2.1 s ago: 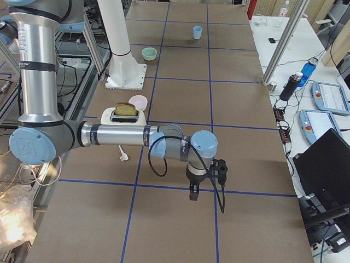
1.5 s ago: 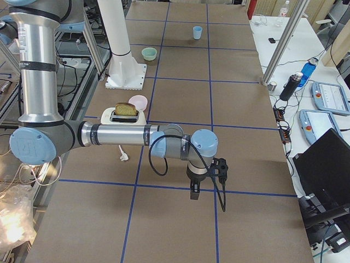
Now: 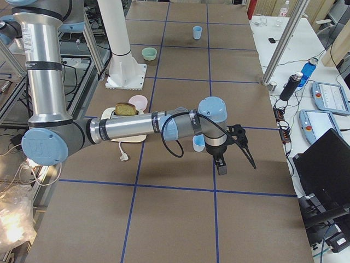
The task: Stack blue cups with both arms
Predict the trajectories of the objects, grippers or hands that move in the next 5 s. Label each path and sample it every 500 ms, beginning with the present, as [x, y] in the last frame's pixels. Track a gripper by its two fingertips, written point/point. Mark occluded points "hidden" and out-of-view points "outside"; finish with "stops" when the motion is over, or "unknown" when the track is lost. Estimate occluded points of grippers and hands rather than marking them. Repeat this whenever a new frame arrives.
light blue cup: [197, 33] [197, 33] [197, 33] [197, 33] [197, 33] [199, 38] [197, 48] [190, 66] [188, 73] stops
robot's left gripper: outside [208, 5]/[204, 9] [203, 21]/[200, 25] [200, 27]/[198, 31] [199, 30]/[199, 30] [202, 29]/[202, 29] [198, 46]/[198, 46] [189, 64]/[189, 64] [188, 69]/[188, 69] [189, 71]/[189, 71] [191, 64]/[190, 70]
robot's right gripper: [215, 155]/[221, 173] [217, 143]/[222, 160] stops

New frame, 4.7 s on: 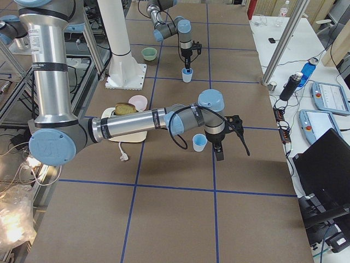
light blue cup: [200, 142] [200, 142] [200, 142] [200, 142] [200, 142] [200, 142] [200, 142] [200, 142] [200, 142] [207, 124] [210, 97]
robot's left gripper: [189, 70]/[188, 72] [195, 55]/[193, 62] [206, 27]/[202, 33] outside/[208, 4] outside stops
robot's right gripper: [216, 142]/[220, 159] [216, 140]/[220, 157] [214, 127]/[220, 144] [210, 122]/[217, 137] [204, 123]/[210, 137] [200, 131]/[207, 144] [201, 140]/[207, 151] [202, 146]/[204, 149] [204, 145]/[204, 145] [212, 126]/[212, 126] [214, 84]/[214, 84]

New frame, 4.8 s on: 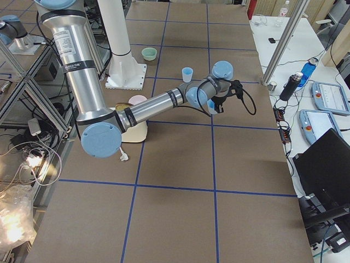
light blue cup: [214, 106] [202, 78] [193, 62] [189, 65] [187, 67] [187, 69] [187, 70] [187, 72] hidden hidden hidden
robot's right gripper: [216, 97]/[216, 97] [205, 67]/[205, 67] [191, 62]/[191, 63] [187, 66]/[187, 67] [185, 67]/[185, 67] [186, 69]/[186, 69] [186, 70]/[186, 70] [191, 65]/[191, 70] [209, 63]/[209, 73] [230, 84]/[234, 96] [229, 126]/[235, 141]

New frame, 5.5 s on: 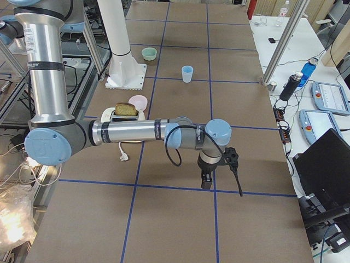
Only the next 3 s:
robot's right gripper: [202, 167]/[204, 186] [194, 177]/[195, 196] stops

